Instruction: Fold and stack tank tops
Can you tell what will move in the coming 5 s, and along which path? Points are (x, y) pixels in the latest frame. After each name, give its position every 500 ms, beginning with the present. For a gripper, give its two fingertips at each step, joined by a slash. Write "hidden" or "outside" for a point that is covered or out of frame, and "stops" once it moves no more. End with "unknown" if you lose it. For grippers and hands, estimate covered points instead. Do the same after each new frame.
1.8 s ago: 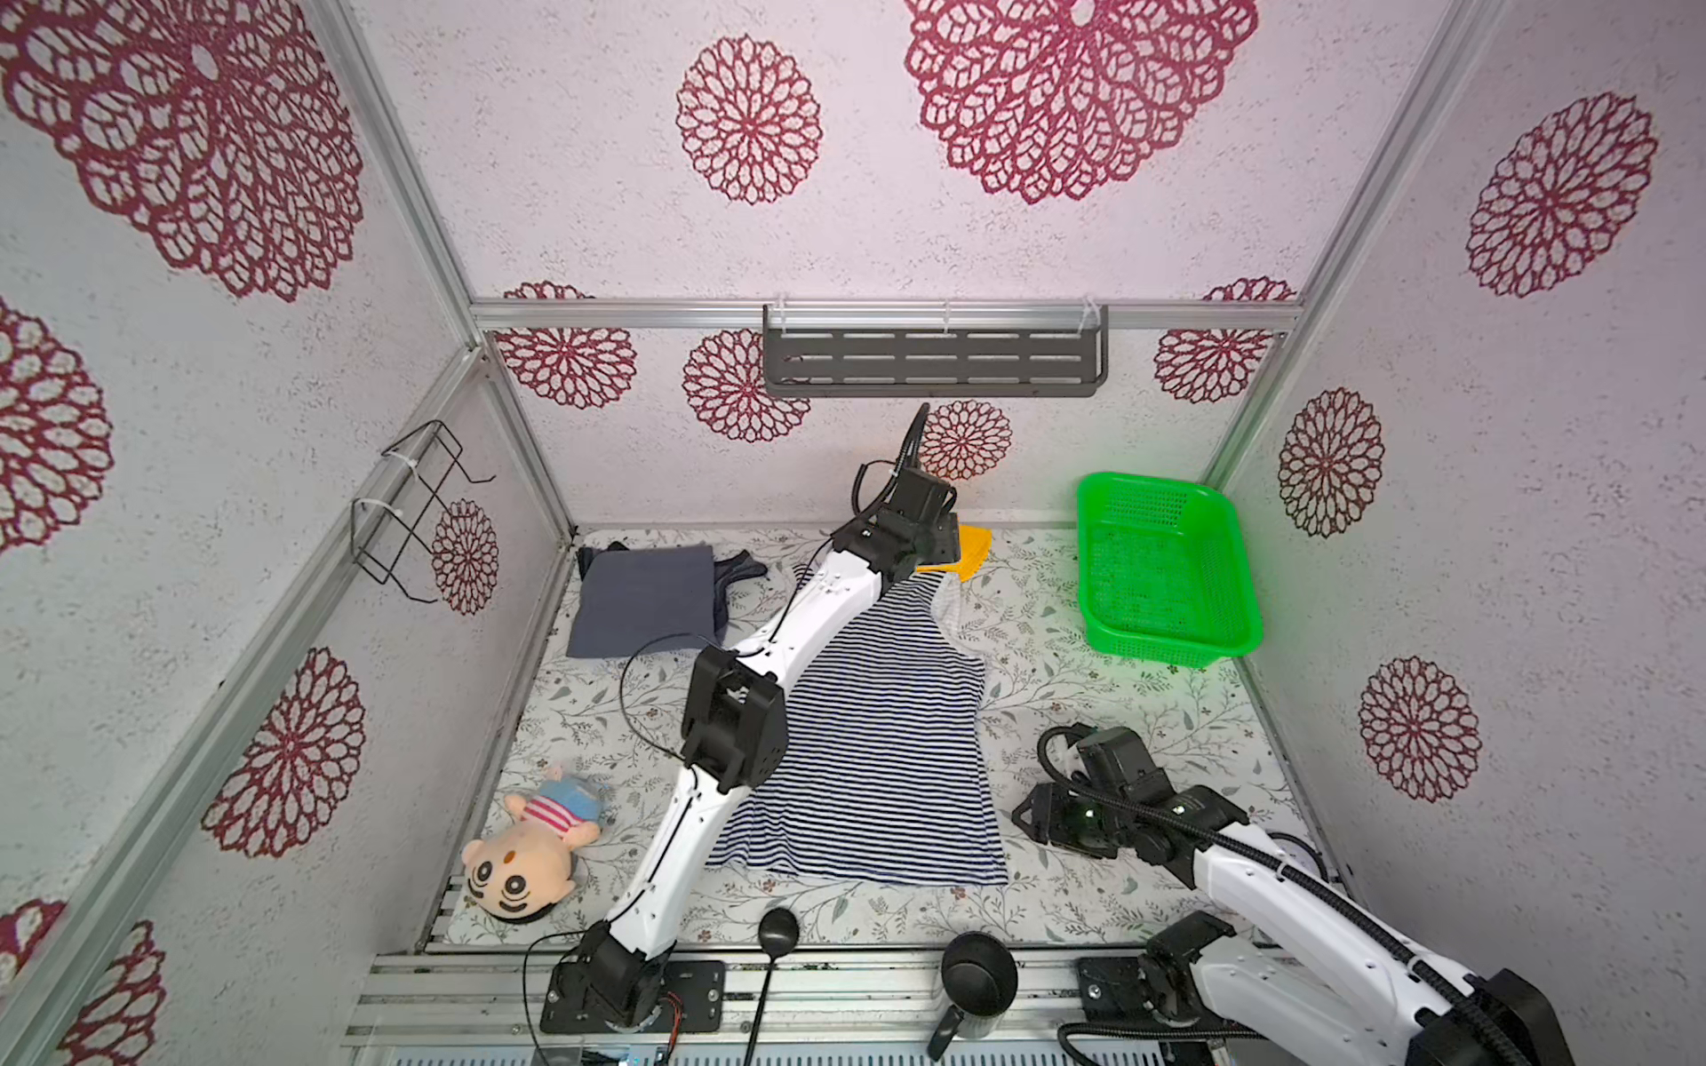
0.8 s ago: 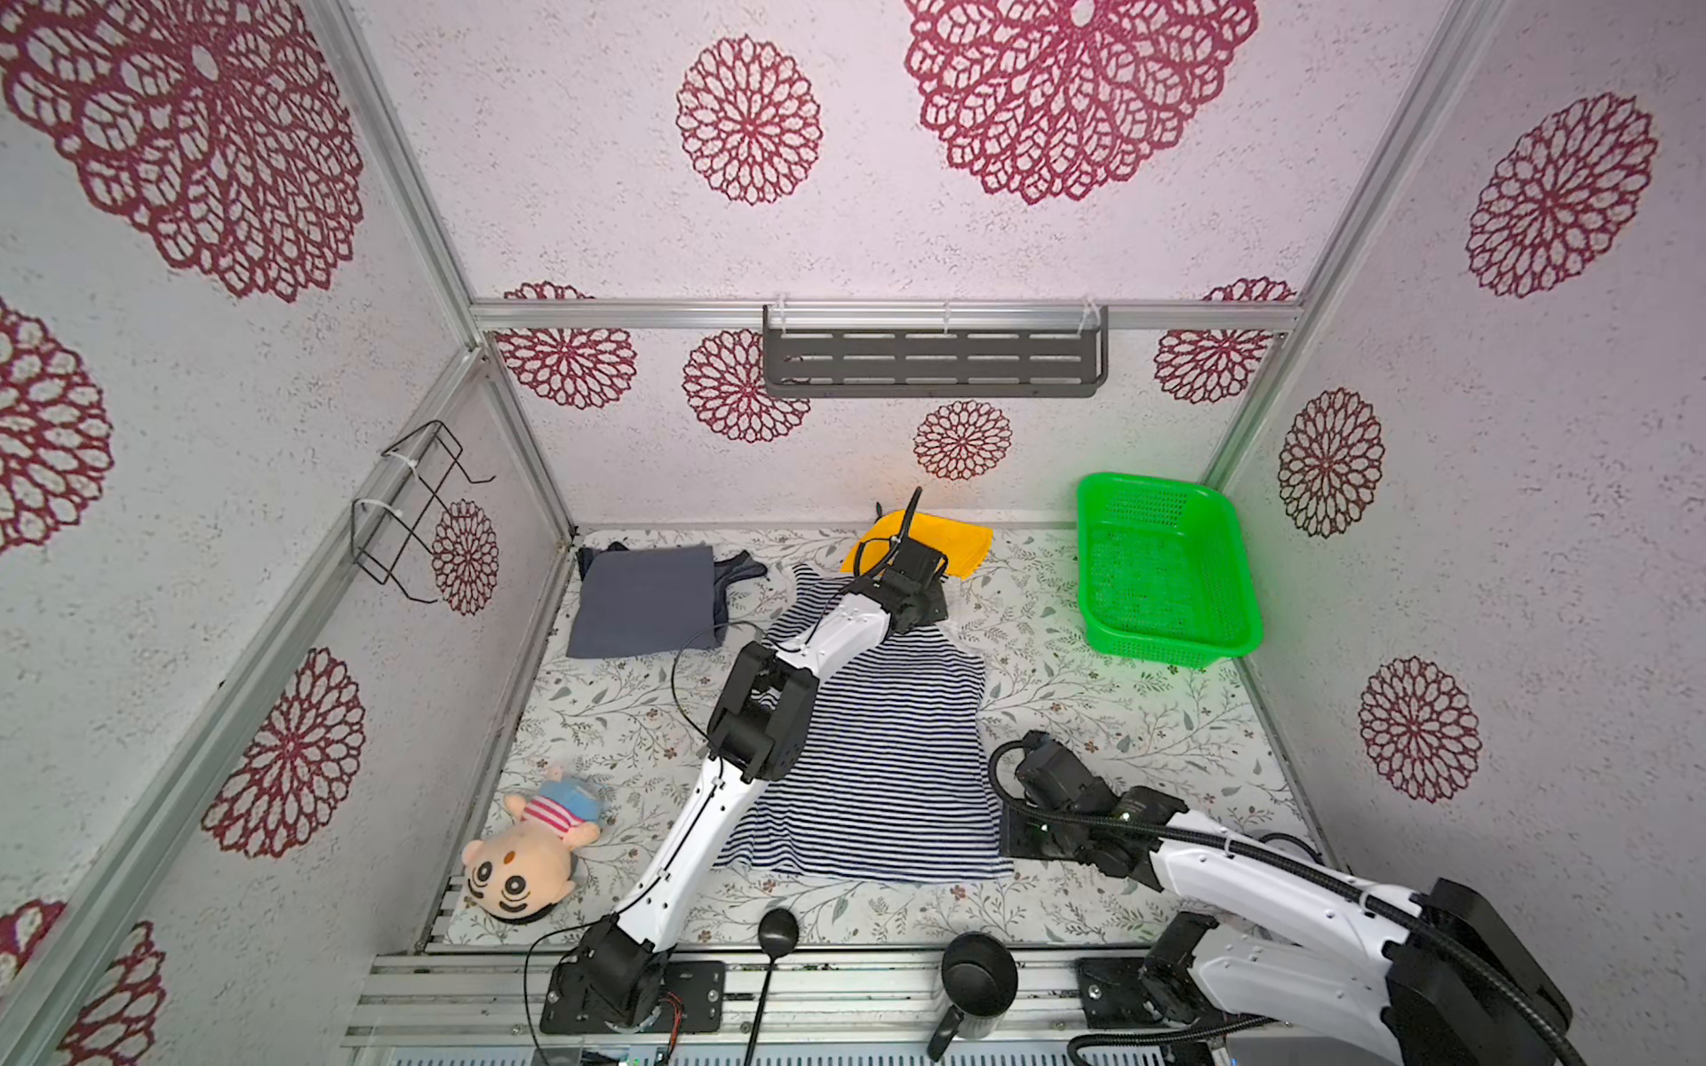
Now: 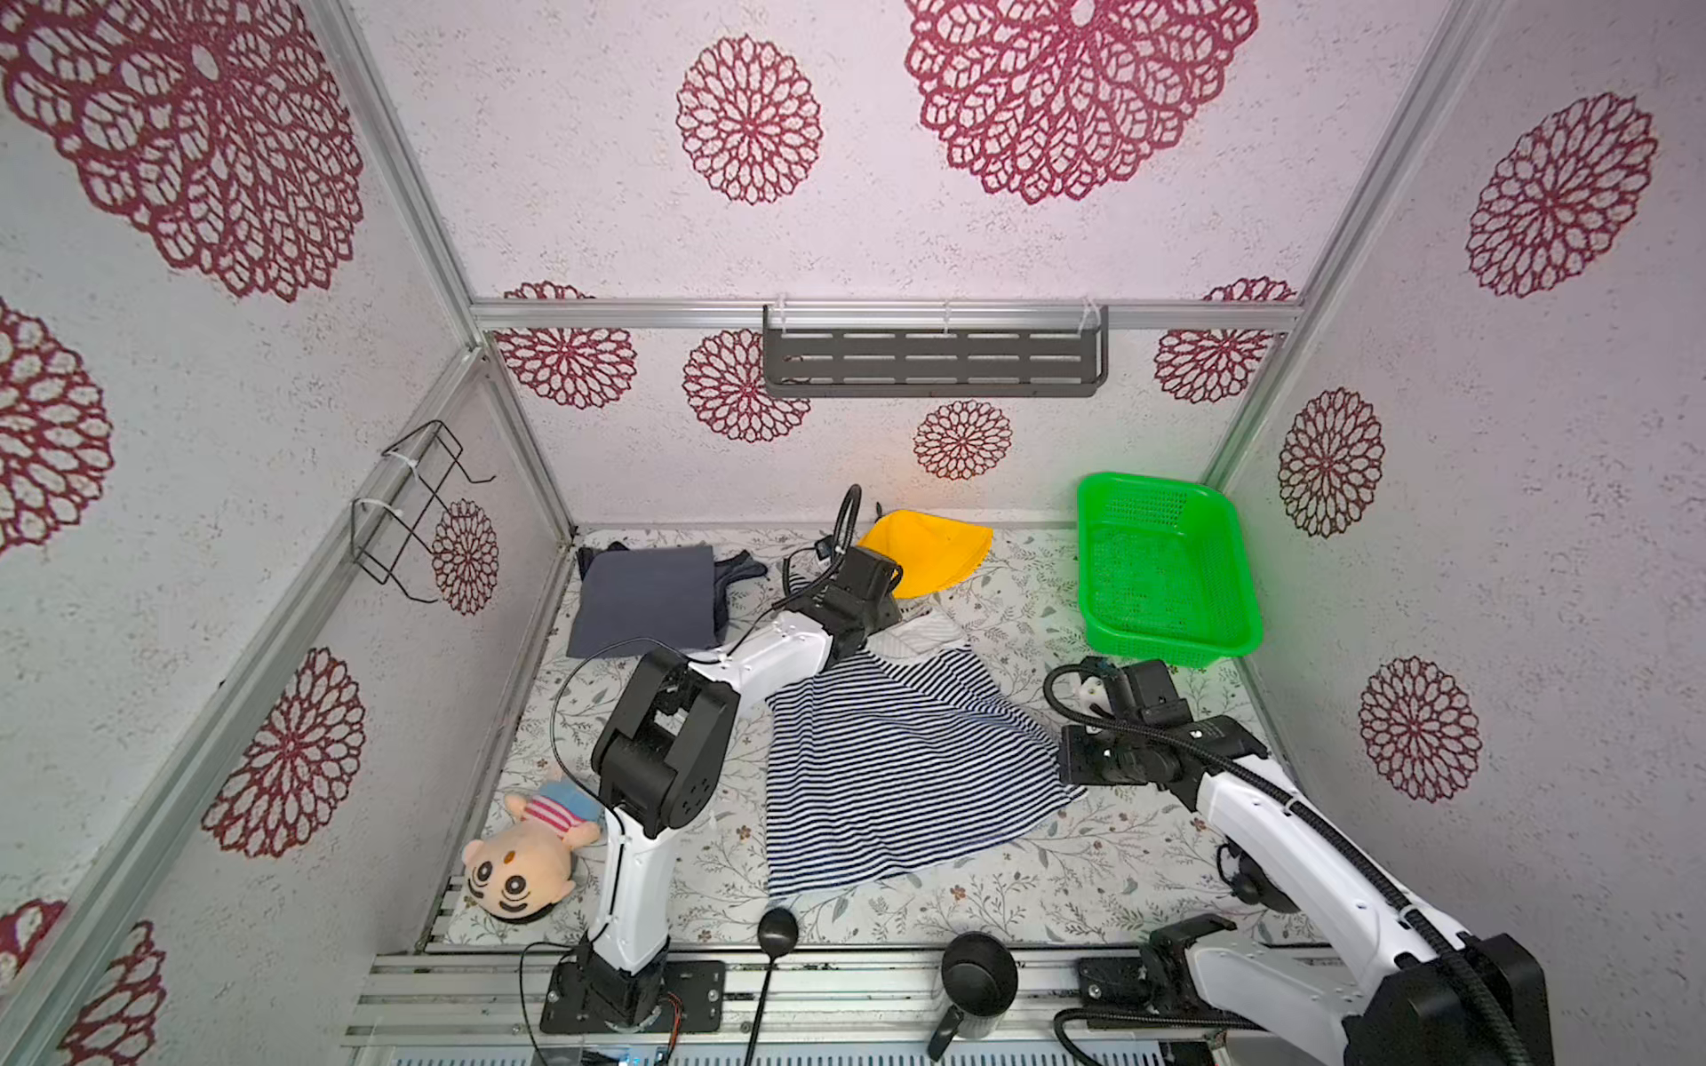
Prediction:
navy and white striped tank top: (893, 754) (893, 753) (893, 752) (895, 744) (897, 736) (906, 677) (864, 474) (887, 639) (903, 740) stops
left gripper: (874, 634)/(885, 626) (884, 625)/(894, 620) (893, 616)/(904, 613) (890, 607)/(901, 604) (887, 598)/(898, 595) (869, 549)/(880, 546) (712, 413)/(717, 405) (743, 631)/(749, 618) (770, 786)/(779, 770) (784, 820)/(800, 805) (785, 817)/(800, 805)
right gripper: (1061, 768)/(1064, 778) (1058, 770)/(1061, 781) (1056, 773)/(1058, 784) (1057, 764)/(1059, 775) (1058, 755)/(1060, 766) (1056, 690)/(1061, 701) (1045, 453)/(1048, 464) (1047, 621)/(1051, 632) (1048, 738)/(1053, 749) (1048, 762)/(1053, 773) (1048, 762)/(1053, 773)

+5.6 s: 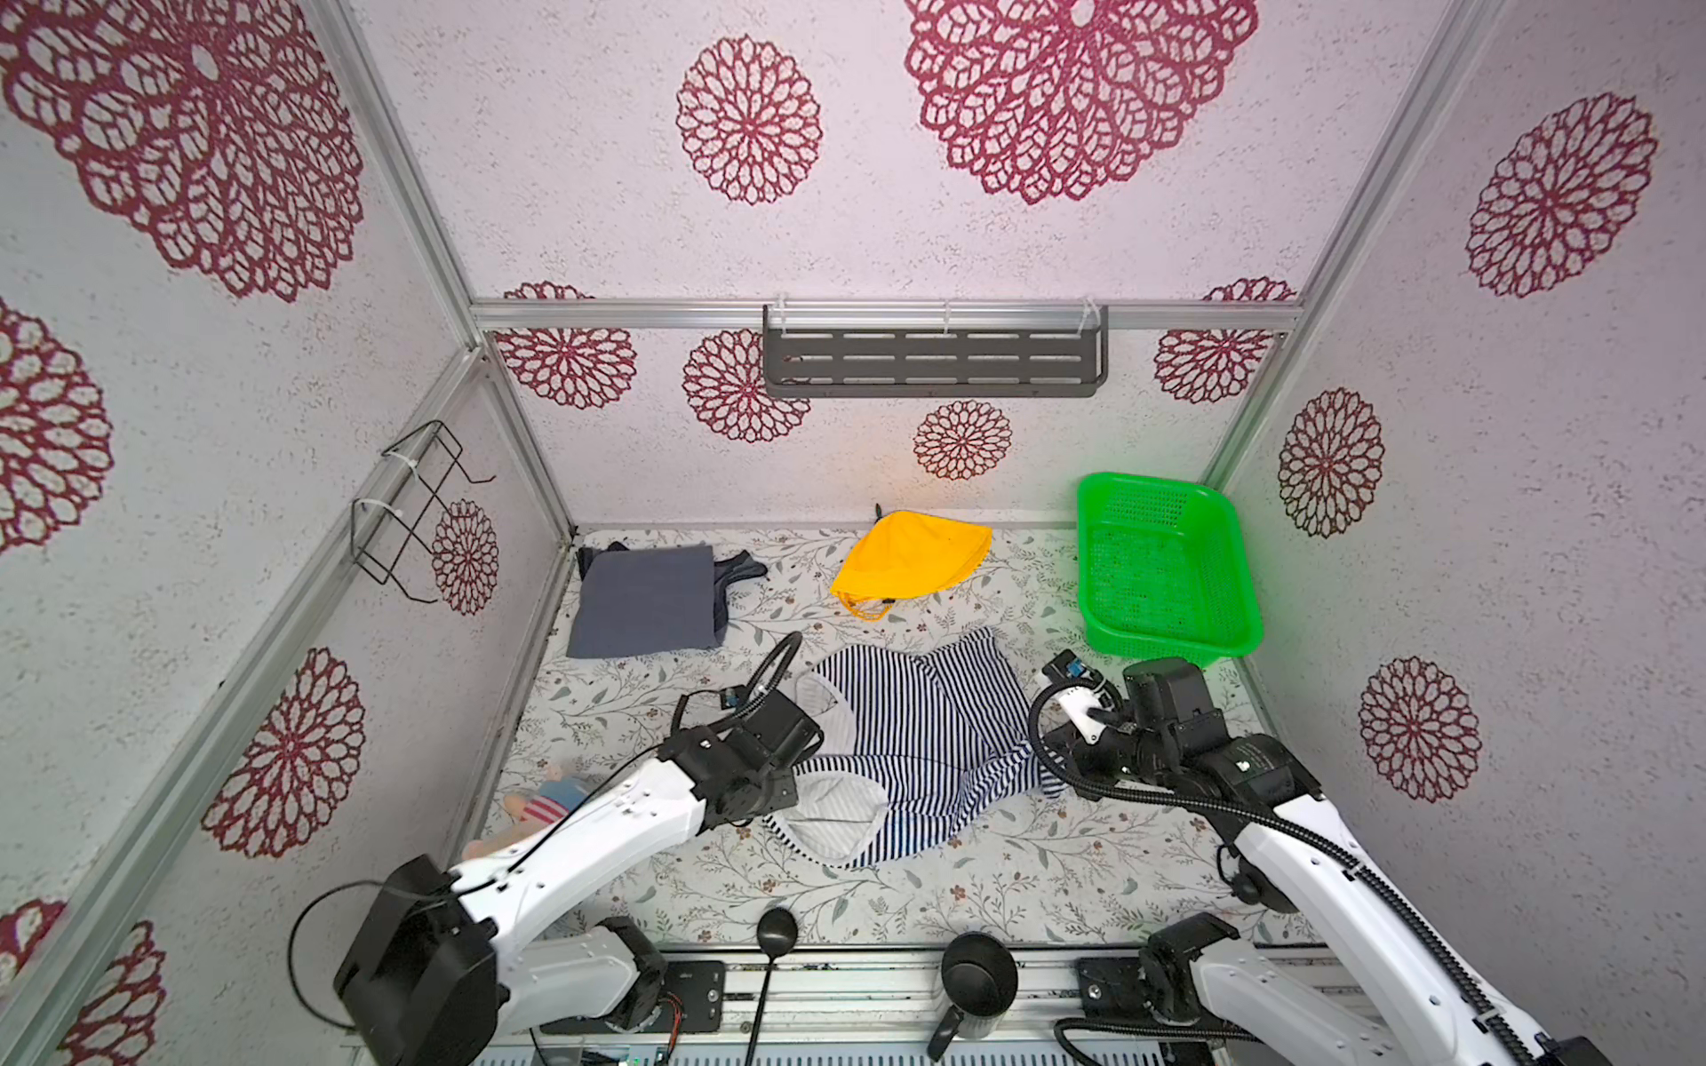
navy and white striped tank top: (906, 744) (893, 712) (821, 560) (908, 604) (994, 648) (1031, 664) (1035, 660) (1037, 658) (1028, 654) (989, 640) (913, 625)
left gripper: (773, 813)/(784, 807) (712, 685)/(717, 674) (600, 536)/(602, 525) (745, 605)/(750, 592) (891, 673)/(898, 658) (979, 713)/(988, 697) (1030, 733)/(1040, 717) (1045, 746)/(1054, 734) (1016, 741)/(1024, 733) (908, 667)/(914, 658) (753, 563)/(756, 552)
right gripper: (1048, 762)/(1053, 773) (1040, 680)/(1045, 690) (1088, 538)/(1093, 549) (1083, 558)/(1088, 569) (1079, 578)/(1084, 589) (1083, 590)/(1089, 601) (1094, 597)/(1099, 608) (1098, 600)/(1104, 610) (1099, 599)/(1105, 609) (1094, 594)/(1100, 604) (1081, 580)/(1087, 591)

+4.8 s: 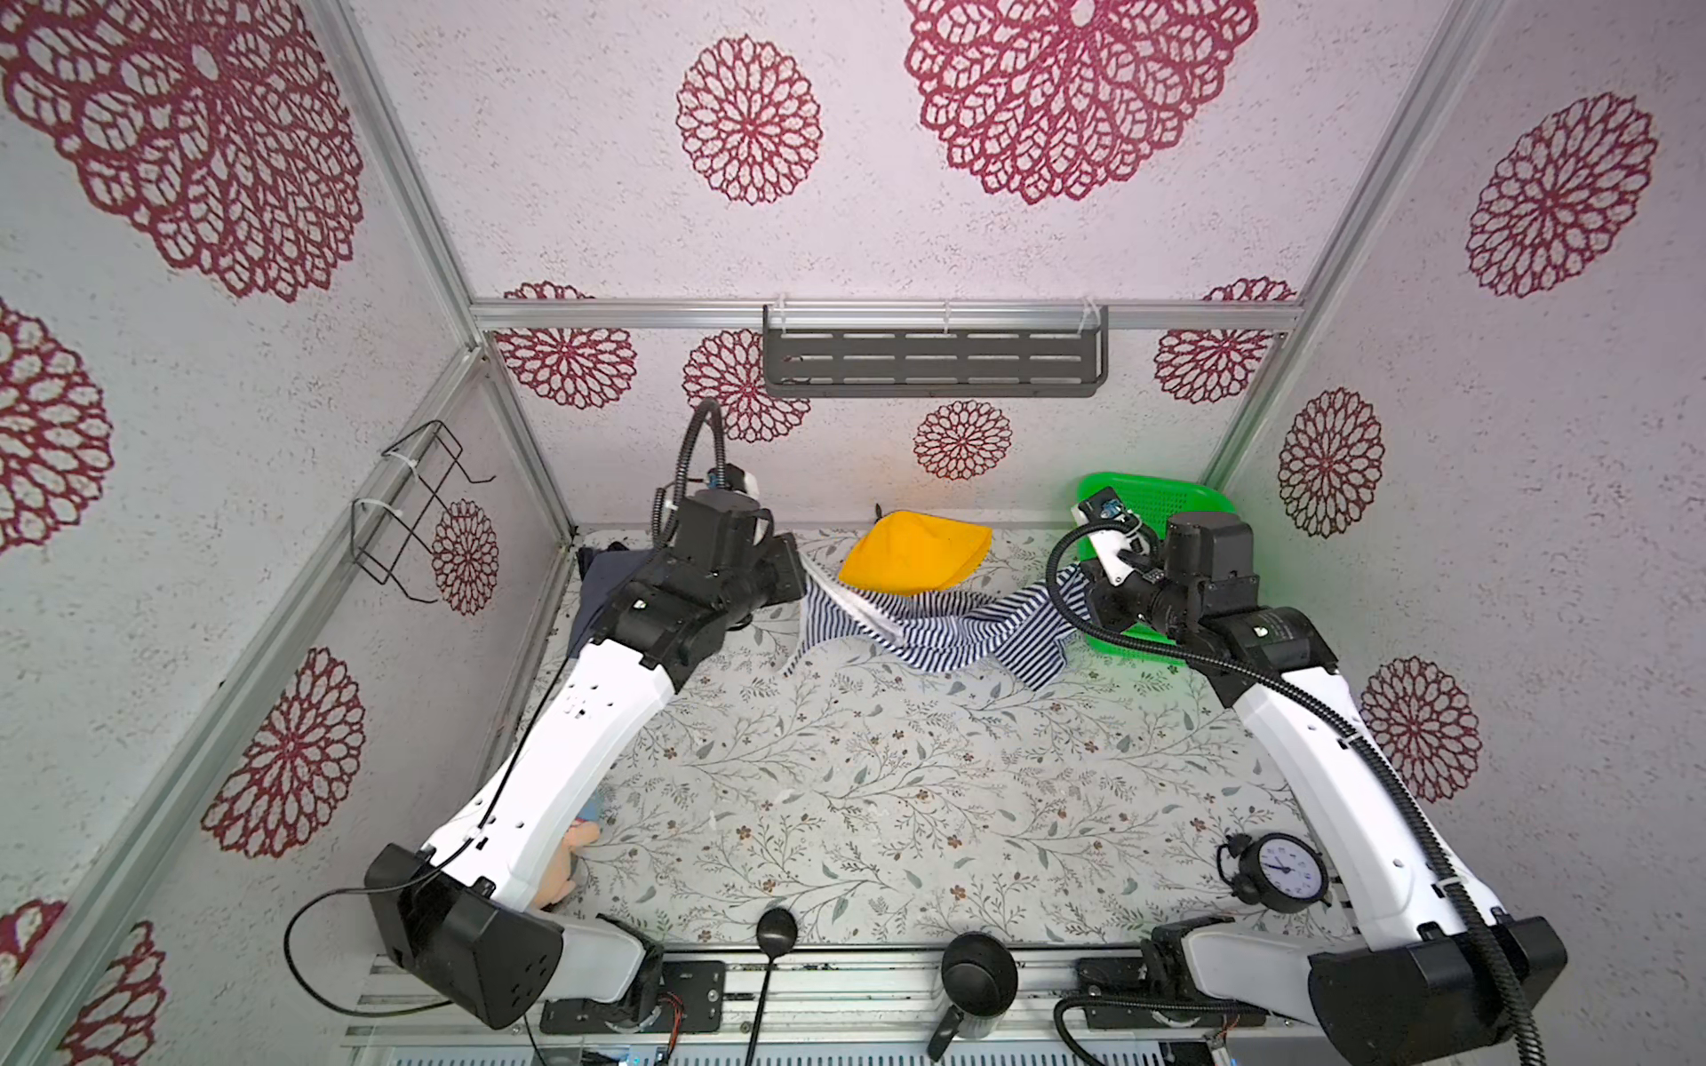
navy and white striped tank top: (949, 629) (885, 617) (857, 590) (889, 555) (872, 705) (866, 720) (866, 720) (894, 731) (912, 738) (907, 737) (897, 729)
left gripper: (800, 581)/(802, 570) (725, 541)/(728, 530) (687, 505)/(689, 495) (680, 525)/(681, 515) (661, 712)/(671, 728) (685, 712)/(705, 766) (714, 692)/(734, 726) (713, 690)/(723, 704) (733, 691)/(738, 701) (734, 682)/(739, 691) (719, 663)/(722, 671)
right gripper: (1085, 589)/(1090, 600) (1066, 566)/(1071, 576) (1053, 543)/(1058, 553) (1070, 571)/(1076, 582) (1014, 751)/(1033, 769) (1014, 763)/(1035, 791) (997, 771)/(1002, 789) (1029, 768)/(1035, 779) (1047, 753)/(1052, 771) (1043, 773)/(1048, 791) (1047, 793)/(1052, 806)

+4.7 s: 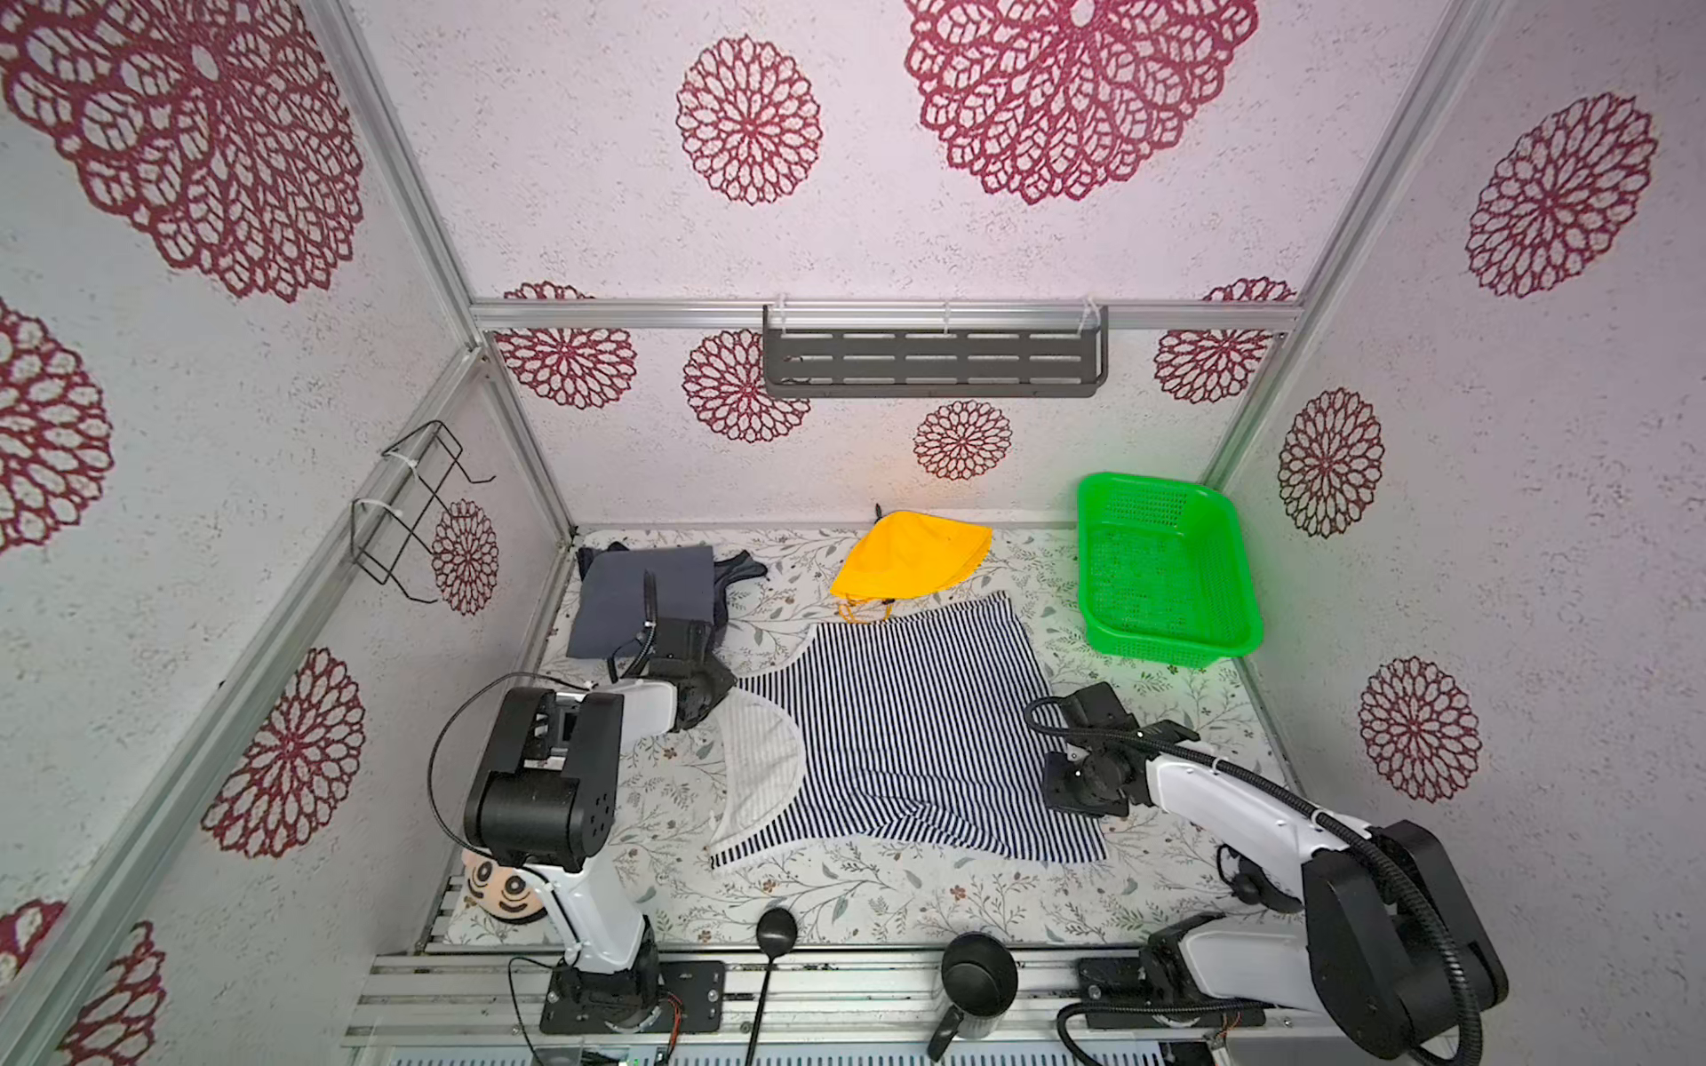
left gripper: (725, 677)/(730, 685) (714, 653)/(717, 661) (699, 649)/(711, 669) (700, 747)/(716, 769) (711, 805)/(721, 818) (702, 792)/(708, 800) (693, 773)/(698, 781) (696, 753)/(700, 761) (697, 739)/(699, 747) (704, 735)/(708, 749) (765, 754)/(772, 771)
right gripper: (1045, 792)/(1050, 805) (1048, 794)/(1053, 807) (1067, 804)/(1074, 825) (1072, 822)/(1080, 844) (1068, 837)/(1074, 852) (1042, 804)/(1048, 814) (977, 781)/(987, 795) (880, 814)/(896, 830) (831, 810)/(848, 825) (834, 775)/(849, 787) (852, 772)/(866, 782)

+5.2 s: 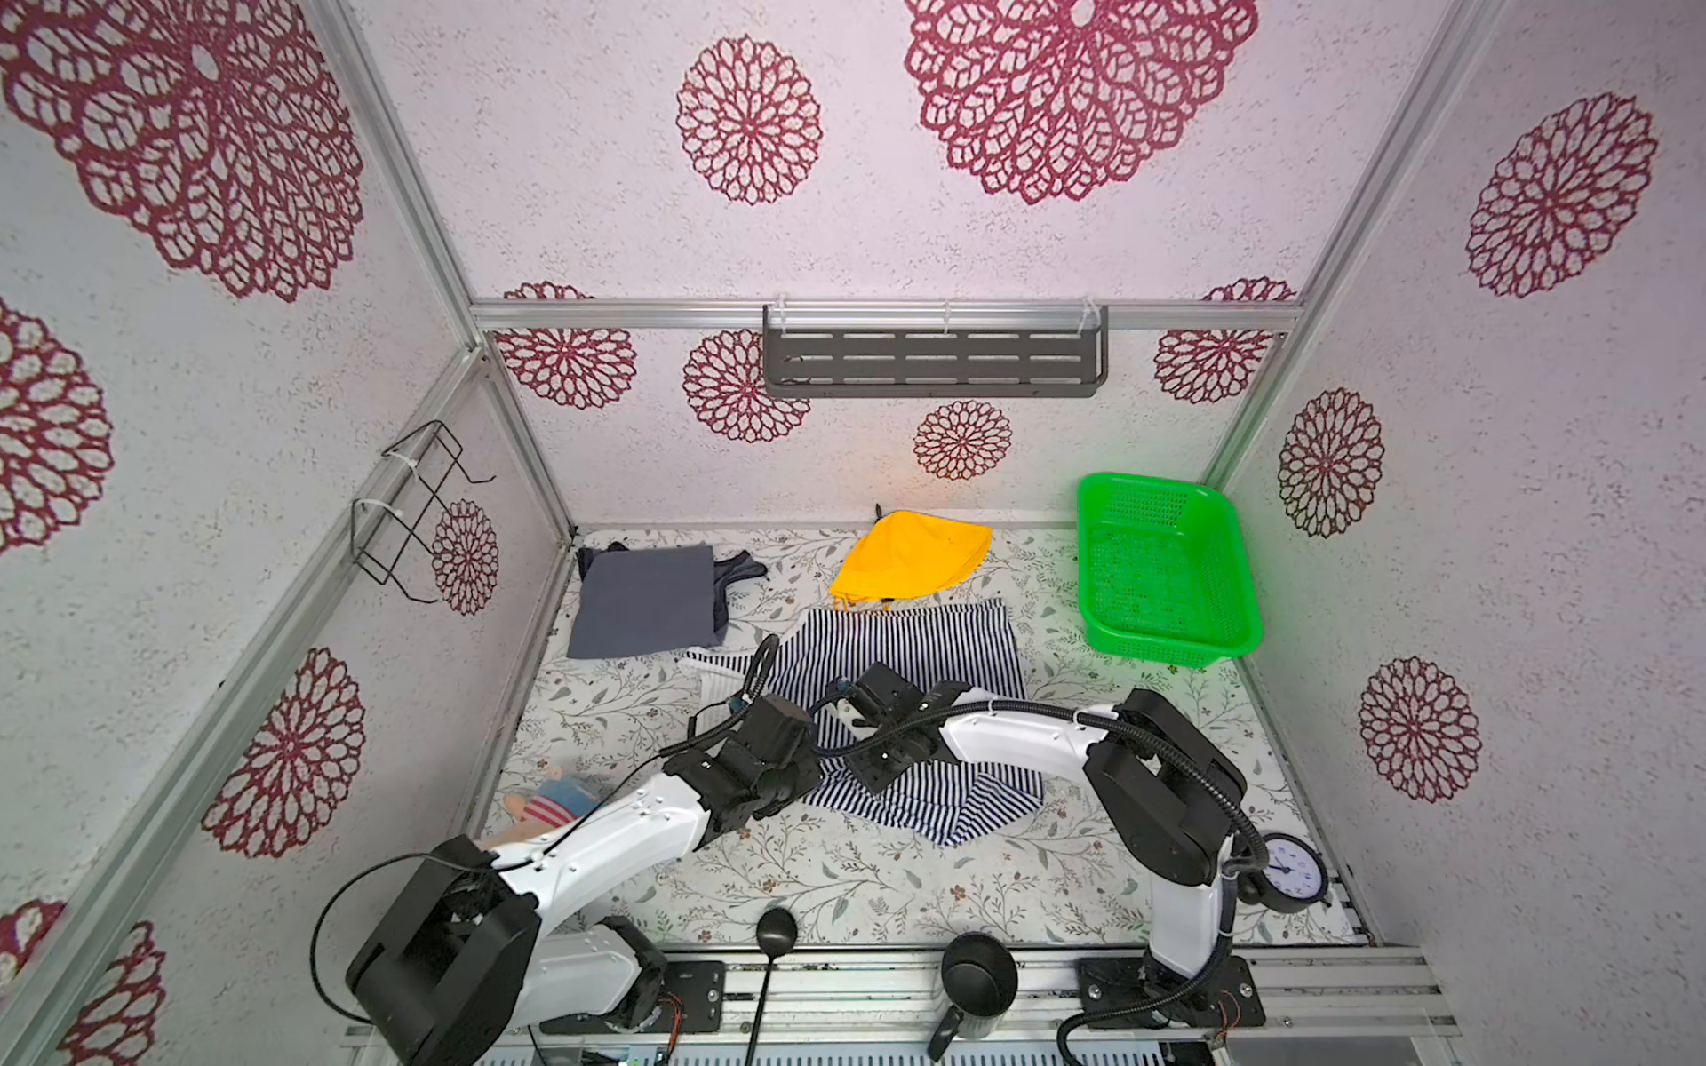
left gripper: (802, 768)/(810, 784) (784, 760)/(789, 776) (772, 768)/(778, 782) (761, 776)/(766, 788) (758, 778)/(763, 788) (768, 770)/(773, 781) (773, 766)/(776, 777) (778, 758)/(781, 769) (794, 745)/(796, 755) (805, 738)/(808, 749) (803, 733)/(806, 744)
right gripper: (861, 778)/(874, 789) (861, 770)/(874, 781) (846, 778)/(859, 789) (830, 787)/(844, 797) (825, 785)/(837, 795) (834, 768)/(845, 776) (842, 767)/(853, 775) (845, 750)/(856, 758) (838, 720)/(850, 729) (851, 738)/(866, 748) (873, 761)/(888, 771)

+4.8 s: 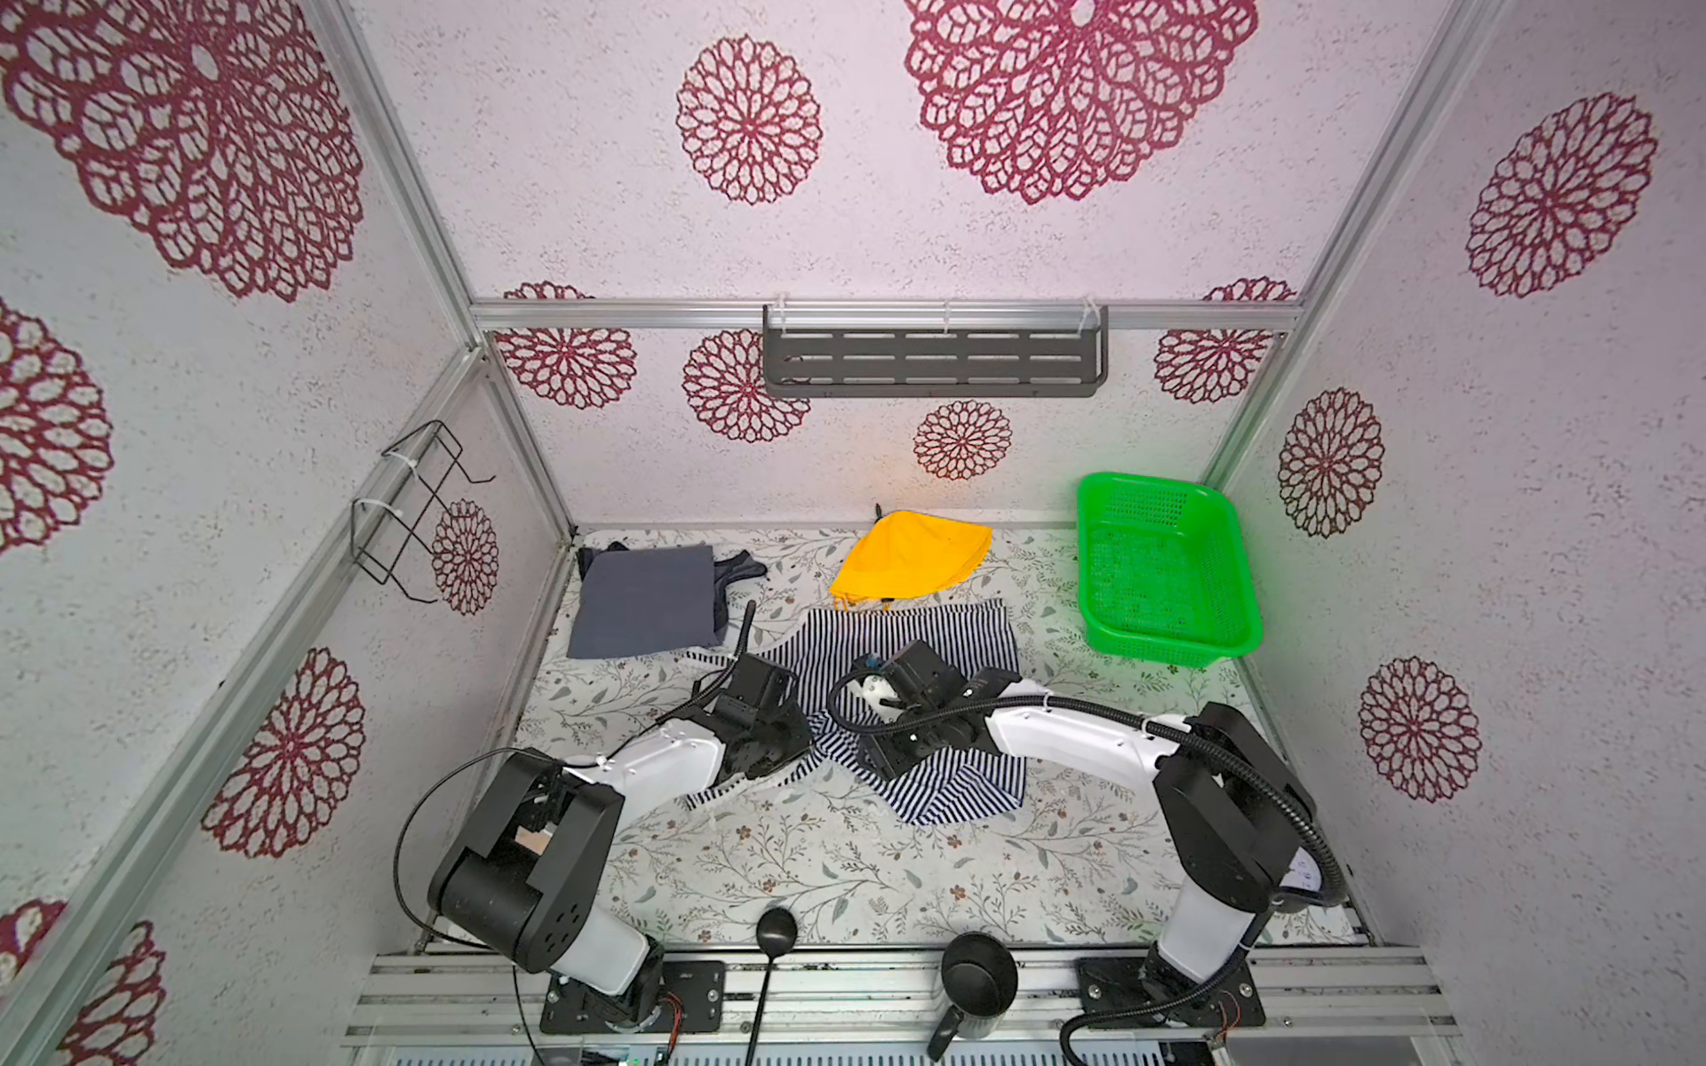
left gripper: (805, 738)/(808, 749) (800, 725)/(802, 736) (801, 728)/(804, 739) (802, 728)/(805, 738) (813, 730)/(813, 746) (824, 722)/(821, 738) (819, 721)/(816, 735) (825, 724)/(823, 738) (836, 742)/(833, 758) (818, 723)/(813, 739) (813, 696)/(808, 709)

